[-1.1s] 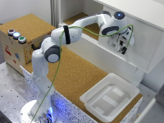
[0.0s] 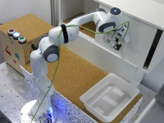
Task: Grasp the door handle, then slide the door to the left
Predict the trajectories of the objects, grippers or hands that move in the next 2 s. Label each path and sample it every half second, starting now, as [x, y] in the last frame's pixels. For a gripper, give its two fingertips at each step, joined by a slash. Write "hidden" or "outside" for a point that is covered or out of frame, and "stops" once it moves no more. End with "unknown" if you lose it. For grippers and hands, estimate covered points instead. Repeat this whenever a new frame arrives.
white sliding cabinet door: [123, 35] [115, 31] [107, 27] [100, 24] [91, 19]
gripper: [119, 40]/[117, 38] [110, 36]/[108, 34] [102, 32]/[100, 30] [96, 29]/[94, 27] [86, 24]/[84, 23]

